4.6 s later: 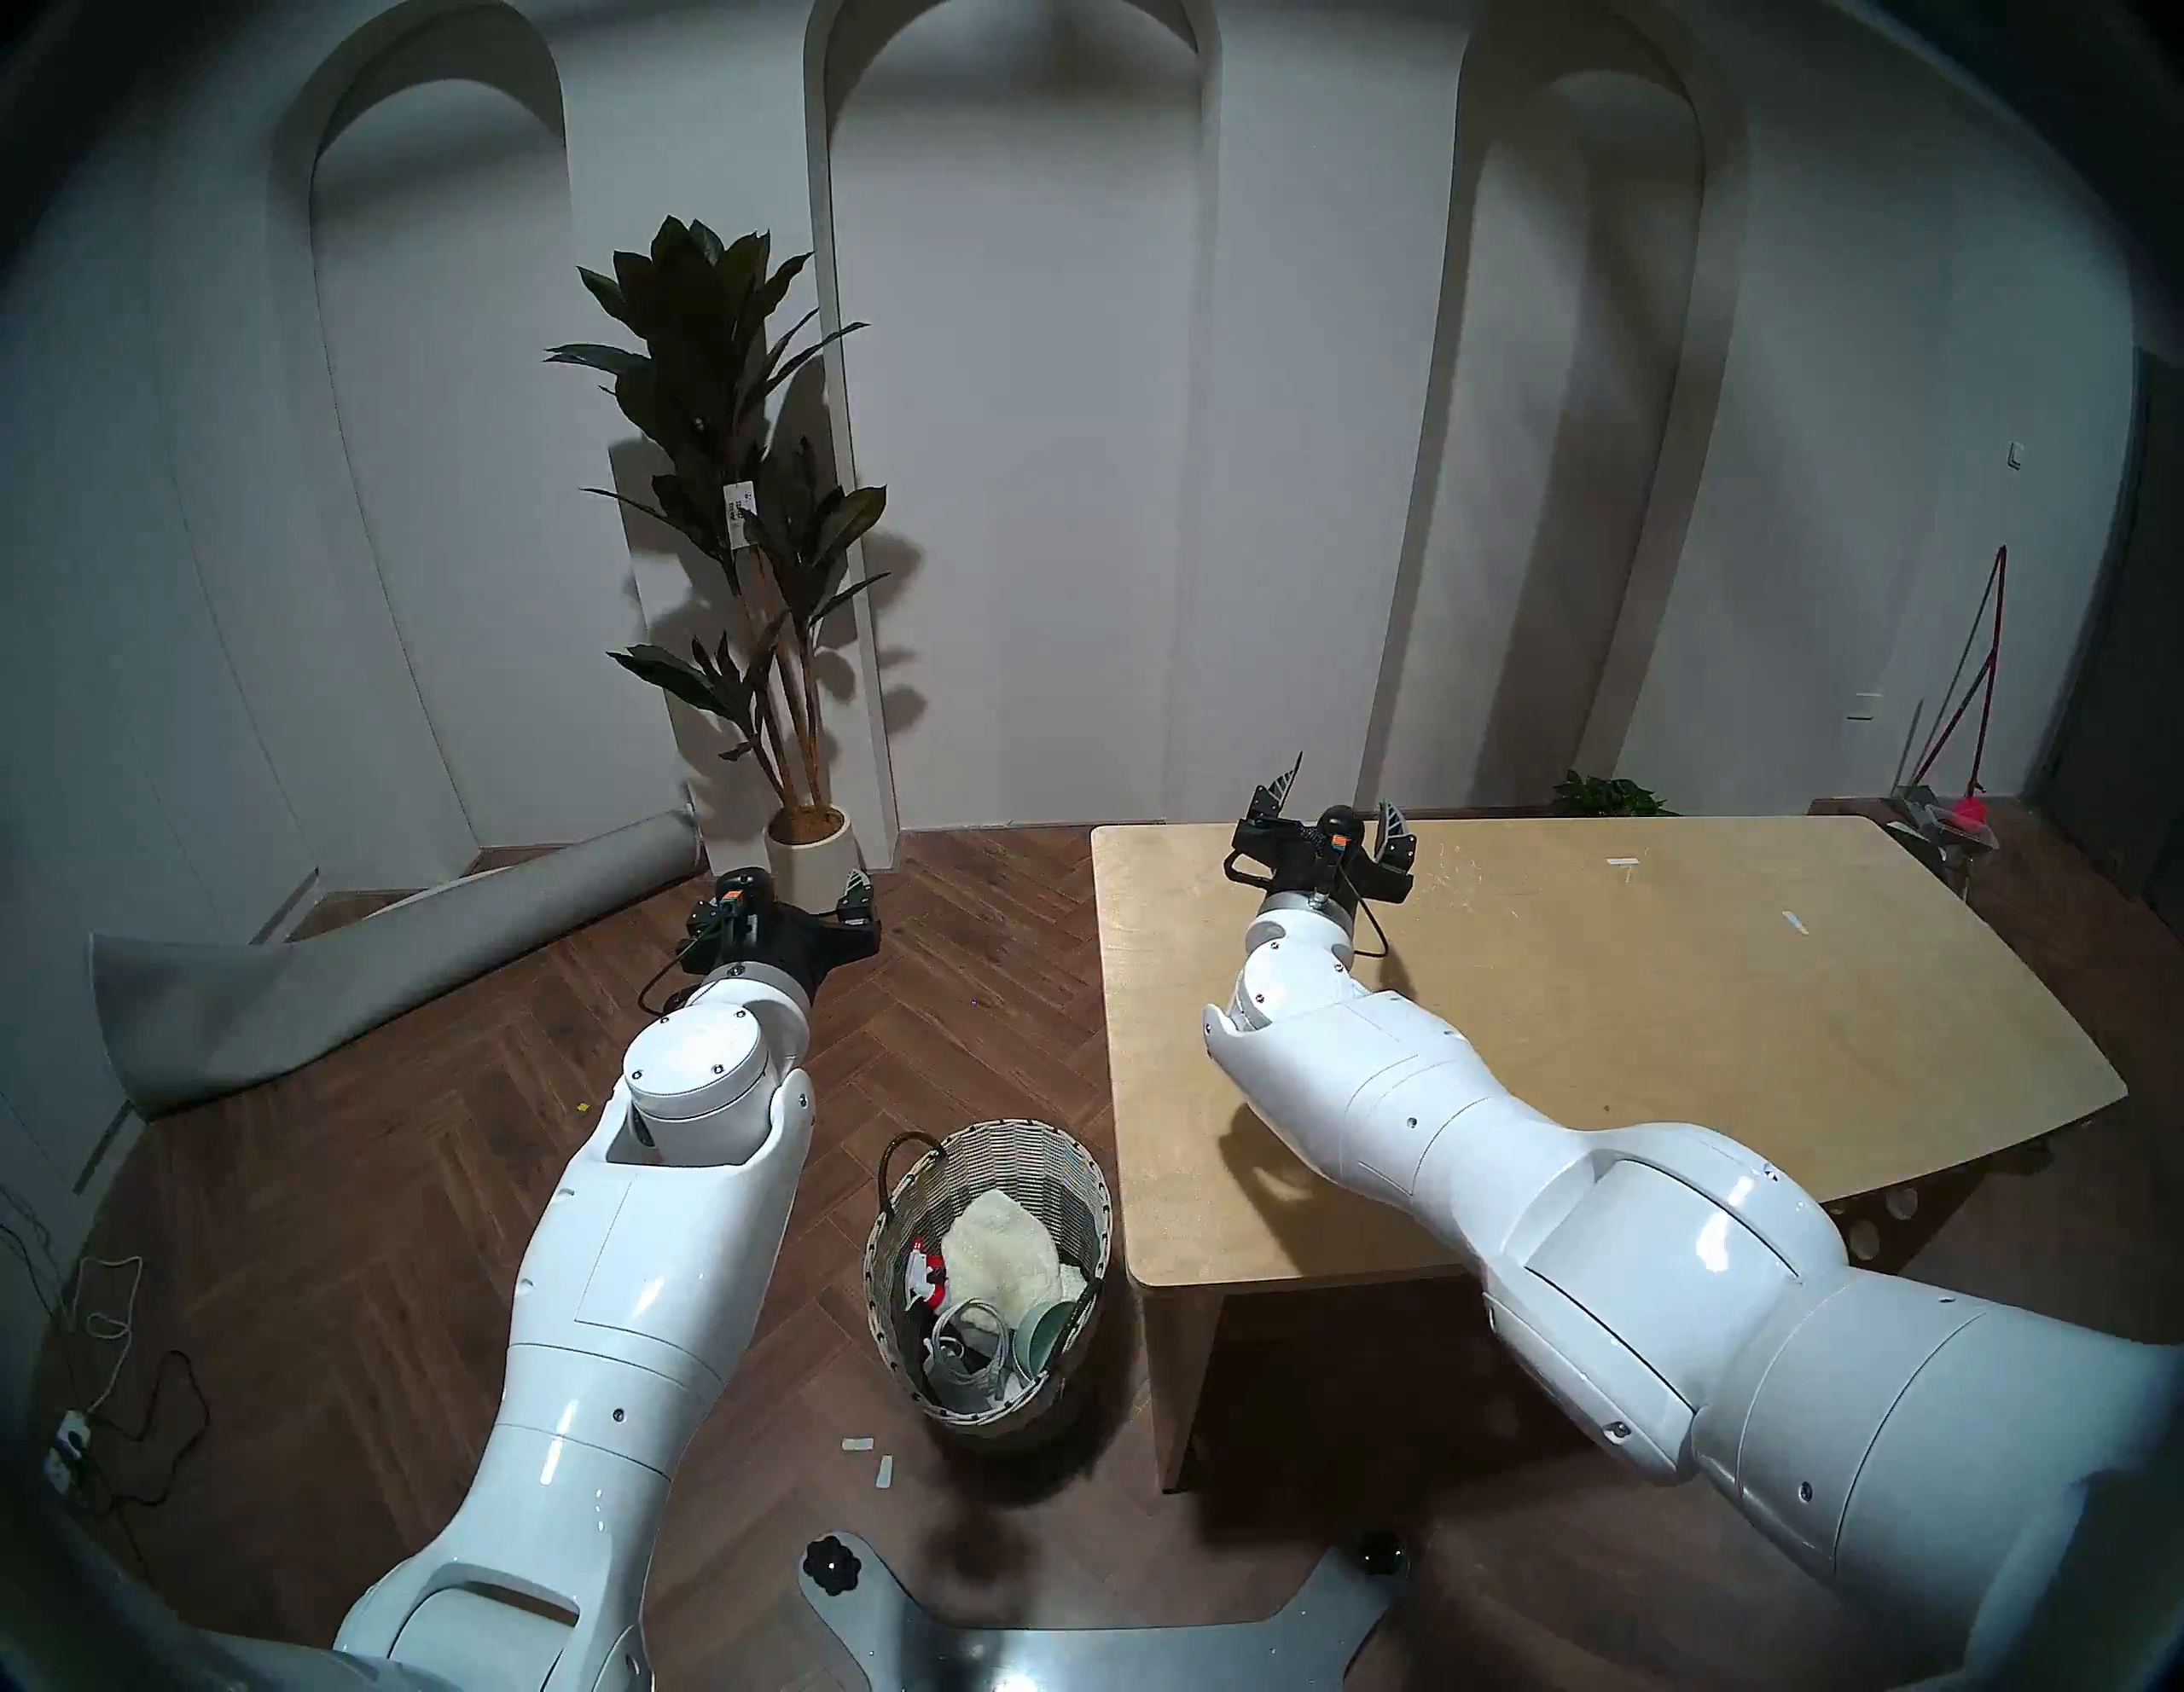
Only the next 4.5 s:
robot's left gripper: (750, 883)/(842, 874) (764, 864)/(854, 857) (773, 855)/(861, 848) (781, 851)/(868, 844) (784, 840)/(869, 835) (783, 829)/(868, 823) (782, 820)/(867, 815) stops
robot's right gripper: (1365, 794)/(1281, 767) (1346, 772)/(1260, 759) (1337, 766)/(1250, 763) (1328, 786)/(1242, 788) (1318, 788)/(1231, 792) (1314, 797)/(1227, 804) (1316, 812)/(1230, 822) (1329, 843)/(1242, 854) (1350, 845)/(1261, 868) (1363, 842)/(1272, 866)

